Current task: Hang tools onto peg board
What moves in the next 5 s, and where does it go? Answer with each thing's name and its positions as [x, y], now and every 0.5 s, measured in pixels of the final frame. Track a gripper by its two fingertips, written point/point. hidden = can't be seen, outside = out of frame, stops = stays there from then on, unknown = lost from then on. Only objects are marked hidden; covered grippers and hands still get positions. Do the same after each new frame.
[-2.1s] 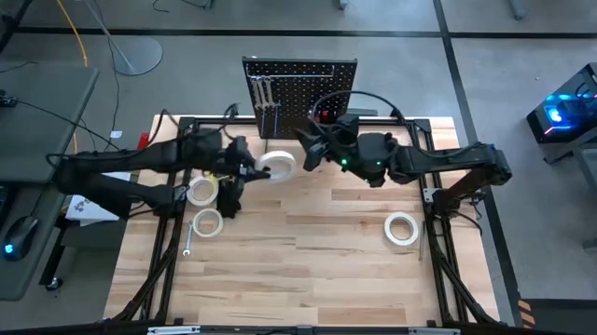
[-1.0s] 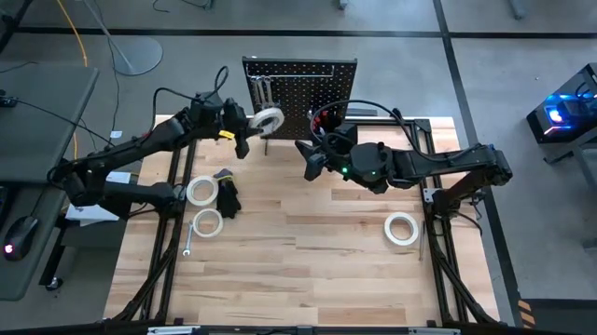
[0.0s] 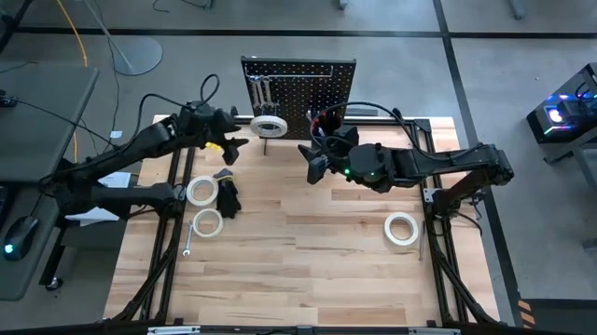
white tape roll: [202, 191] [202, 191] [202, 191] [203, 192] [220, 190] [240, 186] [261, 189] [273, 202] [276, 205] [296, 196] [294, 155]
black work glove: [227, 195] [227, 195] [227, 195] [229, 195] [245, 202] [248, 209] stops
robot's left gripper: [241, 130]/[247, 140] [211, 179]/[220, 187] [205, 194]/[216, 200] [208, 197]/[217, 202] [227, 205]/[229, 207] [244, 197]/[245, 199] [253, 199]/[249, 201] [262, 210]/[258, 212] [264, 210]/[259, 211] [278, 195]/[271, 199] [272, 161]/[271, 171]
robot's right gripper: [300, 146]/[311, 139] [300, 156]/[311, 147] [300, 159]/[310, 149] [300, 161]/[310, 152] [301, 162]/[311, 153] [301, 178]/[309, 166] [291, 197]/[290, 181] [291, 200]/[286, 185] [287, 204]/[285, 197] [308, 197]/[307, 194] [305, 159]/[307, 156]

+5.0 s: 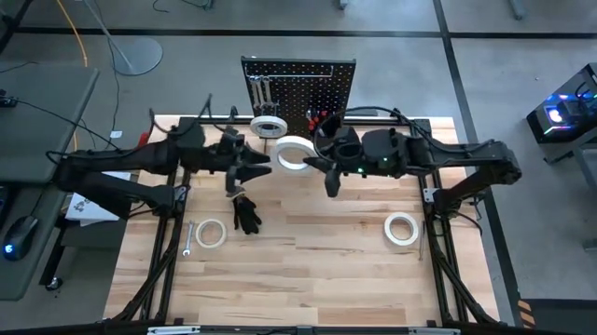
white tape roll: [294, 155] [286, 158] [278, 160] [265, 154] [267, 136] [270, 126] [270, 121] stops
robot's left gripper: [272, 161]/[271, 171] [271, 157]/[271, 170] [267, 165]/[267, 168] [253, 158]/[254, 161] [254, 141]/[254, 144] [257, 128]/[258, 131] [252, 122]/[256, 131] [244, 128]/[248, 137] [233, 132]/[238, 141] [238, 141]/[242, 150] [240, 144]/[243, 153]
robot's right gripper: [305, 159]/[307, 156] [294, 164]/[295, 161] [294, 168]/[297, 159] [304, 169]/[311, 155] [305, 172]/[313, 160] [305, 170]/[314, 159] [306, 171]/[315, 159] [316, 181]/[325, 168] [375, 219]/[386, 210] [375, 232]/[389, 230] [385, 228]/[399, 225]

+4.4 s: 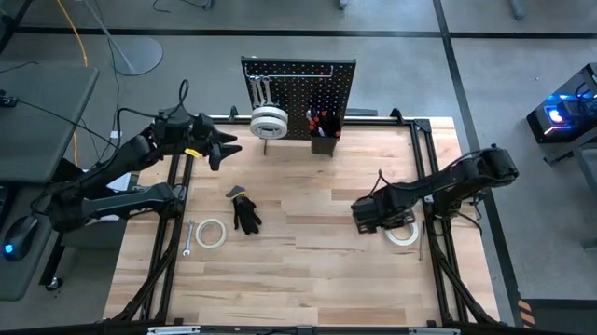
white tape roll: [401, 229] [397, 229] [392, 228] [382, 226] [378, 221] [407, 231] [410, 241] [403, 242] [407, 237] [407, 236] [408, 243]
robot's left gripper: [237, 139]/[241, 148] [240, 145]/[243, 154] [241, 147]/[244, 156] [249, 164]/[250, 172] [256, 178]/[258, 187] [269, 191]/[270, 201] stops
robot's right gripper: [376, 231]/[390, 228] [377, 231]/[392, 228] [388, 234]/[402, 231] [360, 227]/[363, 227] [368, 217]/[370, 216] [394, 234]/[396, 234] [395, 239]/[398, 239] [372, 243]/[374, 243] [400, 235]/[403, 235] [391, 237]/[393, 237] [381, 237]/[383, 236]

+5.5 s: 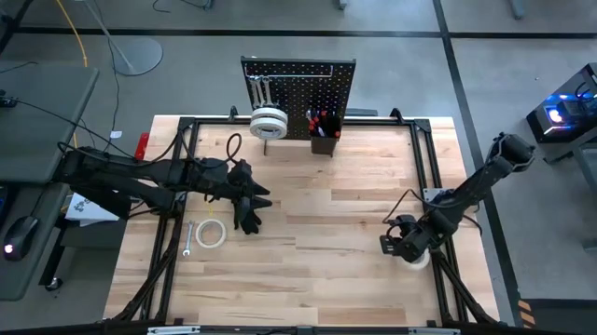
white tape roll: [413, 252] hidden hidden hidden [406, 255] [378, 241] [341, 214] [323, 160] [324, 149] [325, 139] [325, 138]
slim silver metal tool: hidden hidden [411, 245] hidden [415, 247] [394, 245] [357, 219] stops
robot's left gripper: [270, 194]/[271, 203] [270, 191]/[272, 200] [270, 189]/[273, 198] [270, 187]/[273, 196] [270, 186]/[274, 194] [270, 190]/[273, 199] [269, 193]/[272, 202] [284, 167]/[287, 179] [309, 150]/[316, 167] [311, 144]/[319, 159] [314, 144]/[320, 154]
robot's right gripper: [395, 254]/[398, 254] [404, 264]/[406, 263] [389, 266]/[391, 265] [385, 256]/[387, 255] [398, 247]/[400, 246] [360, 241]/[362, 242] [329, 208]/[330, 209] [317, 158]/[317, 159] [315, 136]/[316, 136] stops

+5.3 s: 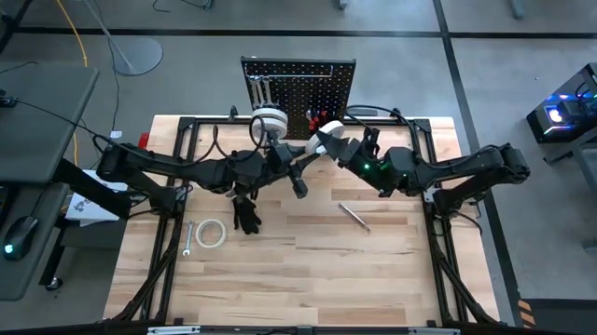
white tape roll: [325, 138] [273, 162] [262, 154] [266, 132] [269, 116] stops
robot's left gripper: [316, 147]/[318, 150] [263, 166]/[264, 170] [250, 156]/[251, 160] [256, 134]/[256, 137] [254, 121]/[255, 128] [249, 116]/[252, 129] [240, 125]/[243, 138] [258, 154]/[258, 165] [273, 173]/[273, 185] [273, 172]/[273, 184] [277, 166]/[275, 178]
robot's right gripper: [317, 134]/[317, 136] [336, 129]/[337, 129] [341, 135]/[343, 134] [338, 138]/[340, 137] [339, 137]/[341, 136] [339, 138]/[341, 137] [335, 147]/[339, 144] [352, 205]/[362, 198] [369, 231]/[376, 220] [367, 234]/[372, 226] [371, 234]/[371, 234]

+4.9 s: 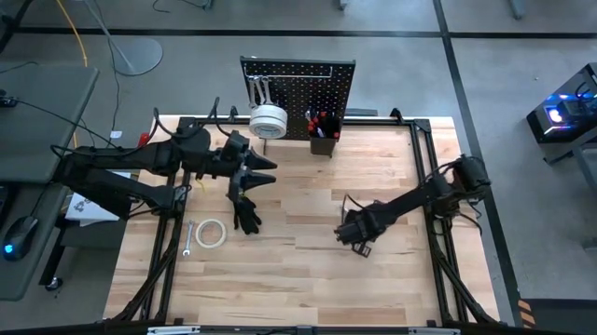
slim silver metal tool: [356, 221] hidden [354, 239] [354, 239] [354, 238] [354, 237] hidden [302, 172] stops
robot's left gripper: [276, 167]/[275, 178] [276, 165]/[275, 178] [274, 167]/[275, 180] [282, 179]/[284, 191] [283, 188]/[284, 200] [286, 186]/[287, 197] [290, 171]/[288, 182] [287, 163]/[285, 175] [284, 168]/[286, 179] [285, 192]/[289, 203] [251, 165]/[254, 175]
robot's right gripper: [370, 231]/[370, 231] [357, 217]/[357, 217] [354, 189]/[354, 189] [344, 235]/[349, 228] [335, 237]/[341, 227] [341, 226]/[342, 225] [338, 213]/[338, 213] [335, 140]/[335, 140] [336, 131]/[336, 131] [316, 178]/[316, 178] [292, 188]/[293, 187]

